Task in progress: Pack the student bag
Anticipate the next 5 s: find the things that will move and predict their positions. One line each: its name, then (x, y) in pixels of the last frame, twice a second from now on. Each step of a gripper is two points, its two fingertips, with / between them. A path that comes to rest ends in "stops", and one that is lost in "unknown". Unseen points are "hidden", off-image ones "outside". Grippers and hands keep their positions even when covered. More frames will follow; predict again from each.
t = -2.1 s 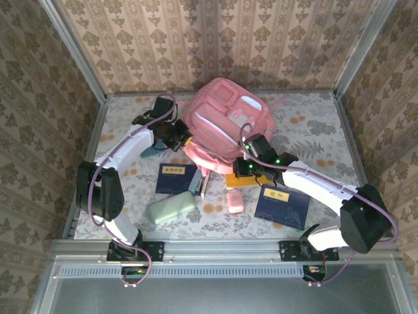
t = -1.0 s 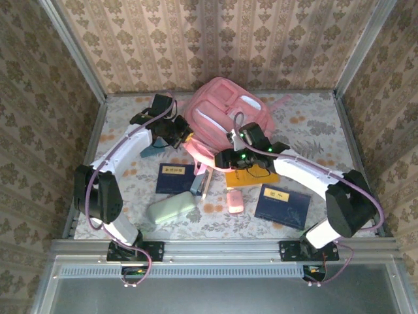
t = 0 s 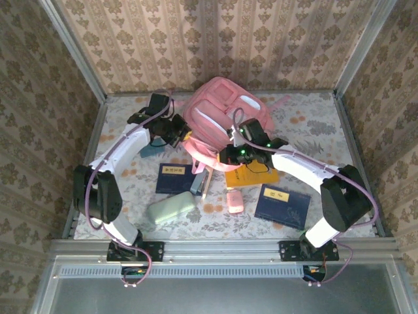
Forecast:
pink backpack: (227, 122) (224, 122) (221, 121) (219, 121) (218, 119) (219, 116) (224, 115) (228, 114) stops
robot's left gripper: (189, 134)/(189, 134) (187, 133)/(187, 133) (185, 132)/(185, 131) (183, 130)/(183, 130) (182, 130)/(182, 129) (183, 125)/(183, 125) (191, 128)/(191, 128) (209, 132)/(209, 131) (207, 136)/(216, 127) (179, 128)/(193, 124) (163, 146)/(181, 150)
robot's right gripper: (219, 159)/(219, 159) (225, 162)/(225, 162) (235, 163)/(235, 163) (247, 160)/(248, 160) (249, 153)/(250, 153) (253, 142)/(254, 143) (252, 131)/(260, 135) (253, 126)/(263, 129) (256, 135)/(267, 137) (251, 142)/(262, 141) (240, 155)/(252, 150)

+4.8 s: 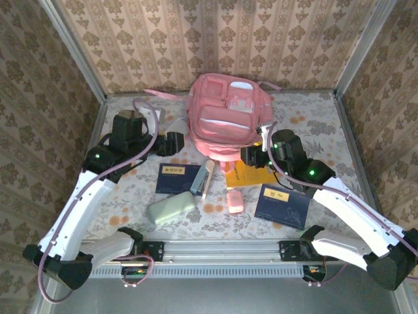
blue and cream stapler: (202, 179) (202, 179) (202, 179) (202, 179) (202, 179) (204, 179) (205, 178) (204, 174) (176, 158) stops
robot's left gripper: (165, 136)/(182, 138) (162, 157)/(180, 162) (171, 172)/(188, 179) (188, 173)/(206, 178) (193, 176)/(212, 180) (197, 177)/(216, 180) (201, 177)/(216, 180) (200, 171)/(211, 172) (173, 153)/(184, 150) (174, 157)/(183, 153) (178, 155)/(186, 150)
robot's right gripper: (242, 150)/(254, 146) (242, 161)/(254, 157) (245, 170)/(256, 166) (246, 174)/(258, 170) (247, 175)/(258, 170) (246, 174)/(257, 170) (246, 173)/(258, 169) (246, 173)/(258, 169) (224, 138)/(236, 133) (216, 123)/(224, 112) (218, 135)/(224, 127)

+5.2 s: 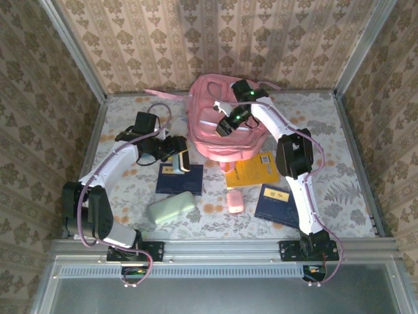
pink backpack: (229, 118) (229, 118) (228, 119) (231, 117) (245, 116) (261, 123) (262, 126) (262, 126) (262, 126) (260, 127) (256, 129)
blue and cream stapler: (180, 156) (180, 156) (180, 156) (177, 155) (175, 151) (174, 150) (174, 152) (175, 154) (176, 155) (181, 151) (196, 139)
robot's left gripper: (178, 155)/(186, 150) (178, 155)/(186, 150) (178, 156)/(186, 151) (174, 153)/(182, 148) (172, 149)/(180, 144) (170, 148)/(179, 143) (171, 152)/(179, 147) (172, 152)/(180, 147) (173, 154)/(181, 149) (172, 153)/(180, 148) (190, 137)/(199, 133)
robot's right gripper: (217, 134)/(223, 128) (218, 130)/(220, 128) (216, 136)/(216, 135) (226, 102)/(226, 102) (256, 73)/(256, 73) (285, 49)/(286, 49) (247, 117)/(258, 115) (237, 132)/(245, 131) (242, 140)/(245, 140) (250, 119)/(250, 119) (253, 106)/(253, 106)

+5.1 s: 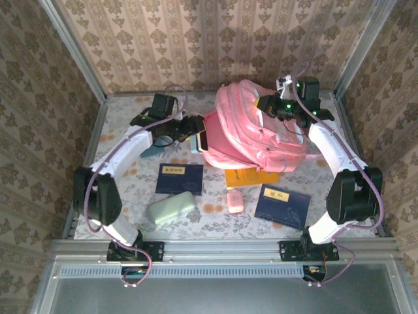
pink backpack: (255, 129) (253, 124) (255, 128) (254, 128) (253, 128) (251, 129) (254, 129) (261, 132) (262, 134) (262, 138) (263, 141)
blue and cream stapler: (199, 137) (224, 126) hidden hidden hidden hidden hidden hidden hidden hidden hidden
robot's left gripper: (195, 134)/(204, 130) (223, 123)/(230, 117) (260, 134)/(272, 124) (250, 131)/(264, 120) (233, 128)/(243, 115) (209, 122)/(222, 111) (189, 158)/(212, 157) (204, 191)/(230, 190) (212, 199)/(237, 197) (220, 204)/(245, 204) (223, 206)/(244, 206)
robot's right gripper: (254, 104)/(255, 104) (255, 93)/(255, 93) (254, 90)/(254, 91) (253, 92)/(253, 93) (256, 93)/(256, 93) (261, 94)/(261, 95) (265, 99)/(266, 99) (269, 102)/(269, 103) (266, 107)/(266, 107) (260, 116)/(261, 116) (258, 122)/(258, 122)

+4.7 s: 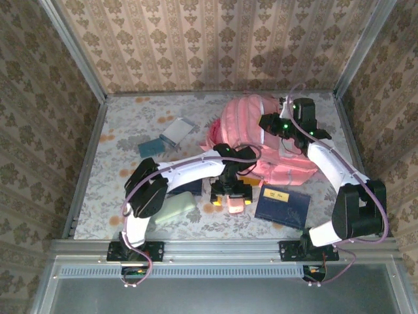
pink backpack: (263, 141) (264, 142) (264, 143) (264, 143) (264, 143) (264, 143) (263, 144) (259, 143) (256, 140) (254, 138) (252, 136)
small pink case: (235, 201) (235, 201) (235, 201) (235, 201) (235, 201) (235, 199) (204, 175) (182, 152) hidden hidden hidden
yellow book: (249, 172) (249, 173) (248, 173) (248, 173) (248, 173) (248, 173) (248, 174) (246, 177) (244, 178) (243, 179) (241, 179)
robot's left gripper: (221, 205)/(245, 204) (225, 206)/(244, 206) (230, 201)/(241, 200) (228, 202)/(243, 202) (228, 206)/(244, 207) (229, 206)/(243, 206) (201, 178)/(214, 175) (180, 155)/(190, 148) (197, 139)/(205, 132) (235, 136)/(240, 128) (261, 142)/(266, 133)
robot's right gripper: (259, 121)/(259, 121) (256, 124)/(256, 124) (253, 124)/(254, 125) (253, 125)/(253, 125) (253, 125)/(253, 125) (252, 125)/(253, 125) (252, 125)/(253, 125) (254, 120)/(254, 120) (258, 108)/(258, 108) (258, 104)/(258, 104) (256, 99)/(256, 100)

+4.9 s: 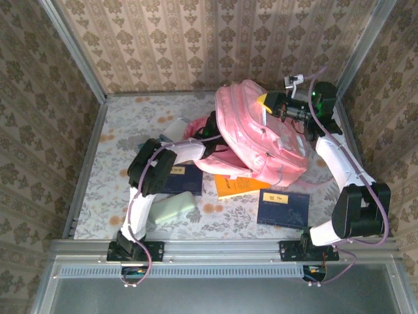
pink backpack: (251, 136) (252, 136) (251, 136) (248, 138) (246, 141) (246, 143) stops
mint green pencil case: (172, 207) (172, 207) (172, 207) (172, 207) (172, 207) (172, 207) (172, 207) (174, 207) (184, 207) (190, 208) (190, 208)
robot's left gripper: (257, 143)/(261, 135) (266, 150)/(279, 138) (247, 144)/(261, 132) (223, 141)/(238, 131) (188, 143)/(202, 131) (166, 162)/(188, 157) (140, 206)/(164, 196) (158, 210)/(180, 202) (178, 211)/(200, 205) (182, 187)/(204, 197) (186, 193)/(201, 211)
robot's right gripper: (257, 100)/(257, 100) (254, 100)/(254, 101) (255, 101)/(255, 101) (257, 102)/(257, 102) (257, 106)/(257, 106) (256, 111)/(256, 111) (255, 113)/(255, 114) (253, 115)/(254, 115) stops

